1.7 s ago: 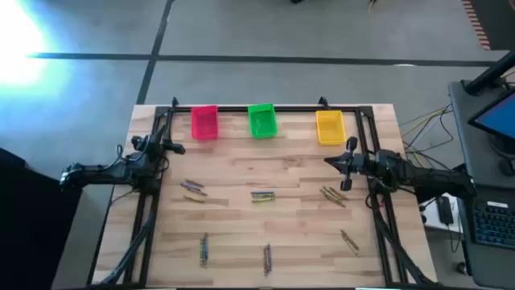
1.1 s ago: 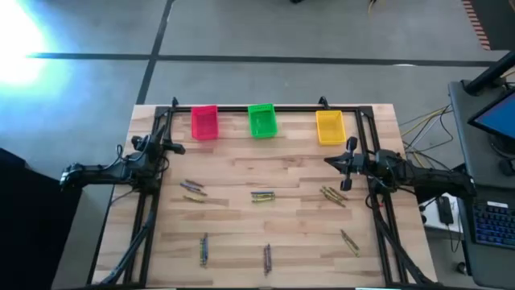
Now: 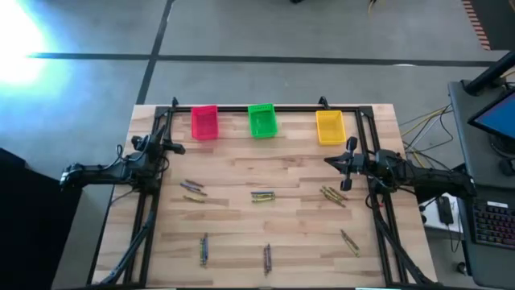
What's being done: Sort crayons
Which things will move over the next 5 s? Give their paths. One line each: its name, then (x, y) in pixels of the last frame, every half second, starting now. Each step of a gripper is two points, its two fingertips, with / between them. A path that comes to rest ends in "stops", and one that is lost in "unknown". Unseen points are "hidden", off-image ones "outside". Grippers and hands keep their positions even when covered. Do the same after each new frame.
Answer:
robot's left gripper: (165, 125)/(169, 126) (165, 125)/(169, 126) (167, 125)/(171, 126) (170, 126)/(173, 126) (174, 127)/(177, 128) (176, 129)/(179, 130) (193, 137)/(195, 139) (204, 144)/(206, 147) (207, 148)/(209, 151) (214, 148)/(216, 151) (214, 139)/(217, 142)
robot's right gripper: (323, 162)/(323, 161) (323, 162)/(323, 162) (323, 161)/(323, 161) (323, 161)/(323, 161) (325, 151)/(325, 151) (319, 152)/(319, 152) (309, 152)/(309, 152) (298, 152)/(298, 152) (308, 159)/(308, 159) (295, 168)/(295, 168) (305, 167)/(305, 167)

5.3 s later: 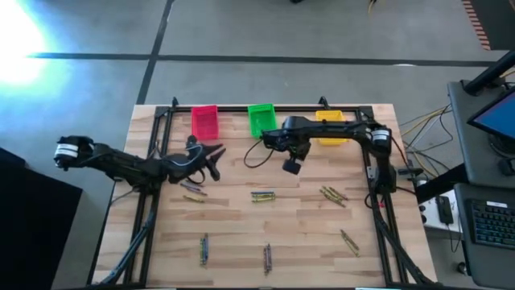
robot's left gripper: (224, 147)/(227, 150) (228, 157)/(230, 161) (237, 144)/(241, 149) (245, 124)/(249, 131) (249, 146)/(251, 152) (251, 160)/(253, 165) (234, 166)/(236, 170) (237, 170)/(239, 174) (252, 180)/(253, 184) (258, 187)/(259, 191) (259, 184)/(260, 188)
robot's right gripper: (304, 155)/(304, 155) (328, 168)/(329, 165) (311, 170)/(314, 166) (310, 177)/(313, 173) (325, 183)/(328, 179) (334, 187)/(336, 185) (336, 190)/(338, 188) (338, 193)/(341, 189) (340, 192)/(341, 192) (335, 184)/(335, 184) (328, 132)/(328, 132)

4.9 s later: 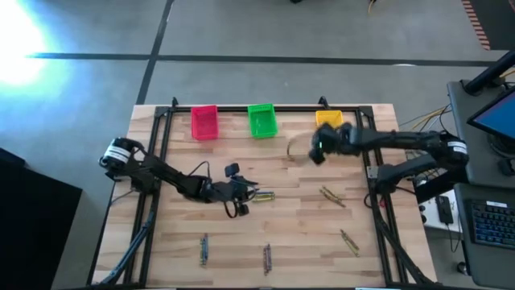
blue crayon: (262, 193) (262, 193) (262, 193) (262, 193) (262, 193) (262, 193) (262, 194) (262, 194) (263, 195) (263, 190) (261, 164)
robot's left gripper: (259, 184)/(260, 188) (257, 186)/(258, 190) (252, 178)/(254, 186) (249, 187)/(249, 197) (256, 187)/(255, 197) (254, 185)/(254, 194) (253, 184)/(254, 193) (253, 183)/(253, 192) (253, 183)/(253, 192) (252, 181)/(253, 190) (245, 171)/(248, 179)
robot's right gripper: (324, 140)/(324, 140) (330, 129)/(334, 127) (319, 136)/(324, 132) (298, 174)/(300, 169) (272, 190)/(274, 185) (264, 189)/(266, 183) (262, 190)/(264, 185) (266, 192)/(267, 188) (267, 196)/(269, 192) (271, 195)/(271, 194) (261, 167)/(261, 167)

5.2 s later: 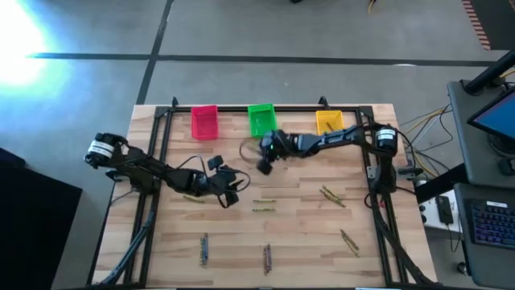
blue crayon: (261, 153) hidden hidden (264, 126) stops
robot's left gripper: (240, 171)/(243, 179) (230, 166)/(234, 172) (224, 163)/(229, 169) (216, 172)/(219, 178) (201, 179)/(203, 184) (200, 183)/(201, 186) (204, 181)/(205, 184) (209, 168)/(209, 168) (216, 120)/(216, 120) (208, 119)/(209, 120) (208, 127)/(212, 131)
robot's right gripper: (261, 152)/(261, 152) (265, 124)/(265, 124) (266, 125)/(271, 121) (262, 162)/(265, 156) (275, 177)/(278, 171) (294, 169)/(299, 163) (301, 171)/(304, 166) (302, 170)/(304, 168) (296, 160)/(298, 157) (295, 160)/(297, 156) (292, 164)/(296, 158)

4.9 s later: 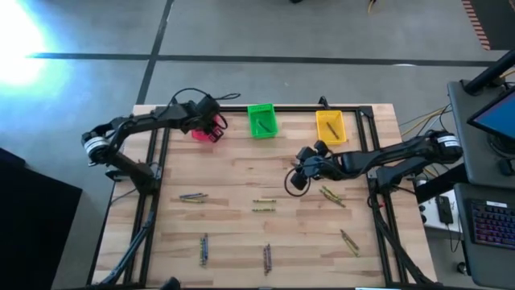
robot's left gripper: (208, 121)/(211, 125) (211, 187)/(211, 191) (209, 198)/(209, 201) (211, 210)/(210, 214) (209, 223)/(210, 227) (253, 189)/(254, 193) (267, 146)/(268, 148) (249, 147)/(250, 149) (235, 161)/(236, 162) (216, 174)/(217, 176) (212, 190)/(213, 191)
robot's right gripper: (292, 163)/(296, 158) (291, 169)/(295, 162) (288, 180)/(291, 173) (282, 197)/(284, 192) (282, 200)/(284, 195) (271, 187)/(272, 182) (290, 171)/(291, 170) (308, 156)/(309, 155) (309, 151)/(310, 150) (297, 148)/(298, 147) (297, 142)/(299, 140)

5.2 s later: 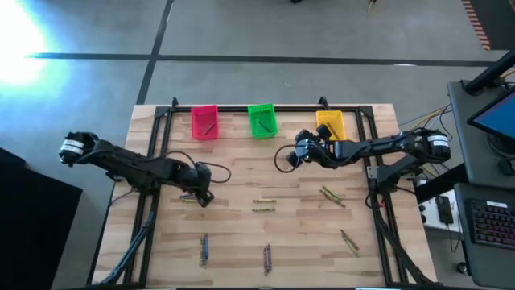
blue crayon: (191, 195) (191, 195) (190, 195) (190, 195) hidden hidden hidden hidden hidden (329, 124) (328, 123)
robot's left gripper: (206, 190)/(207, 192) (194, 188)/(198, 192) (196, 189)/(199, 193) (190, 194)/(192, 199) (189, 192)/(191, 197) (200, 178)/(200, 178) (225, 133)/(225, 133) (265, 111)/(265, 111) (302, 112)/(303, 112) (330, 121)/(330, 121) (327, 122)/(328, 123)
robot's right gripper: (297, 139)/(299, 137) (297, 139)/(299, 137) (296, 140)/(298, 138) (296, 140)/(298, 138) (296, 141)/(297, 139) (295, 143)/(296, 141) (295, 143)/(297, 141) (317, 135)/(319, 133) (339, 130)/(341, 129) (346, 128)/(347, 128) (347, 128)/(348, 127)

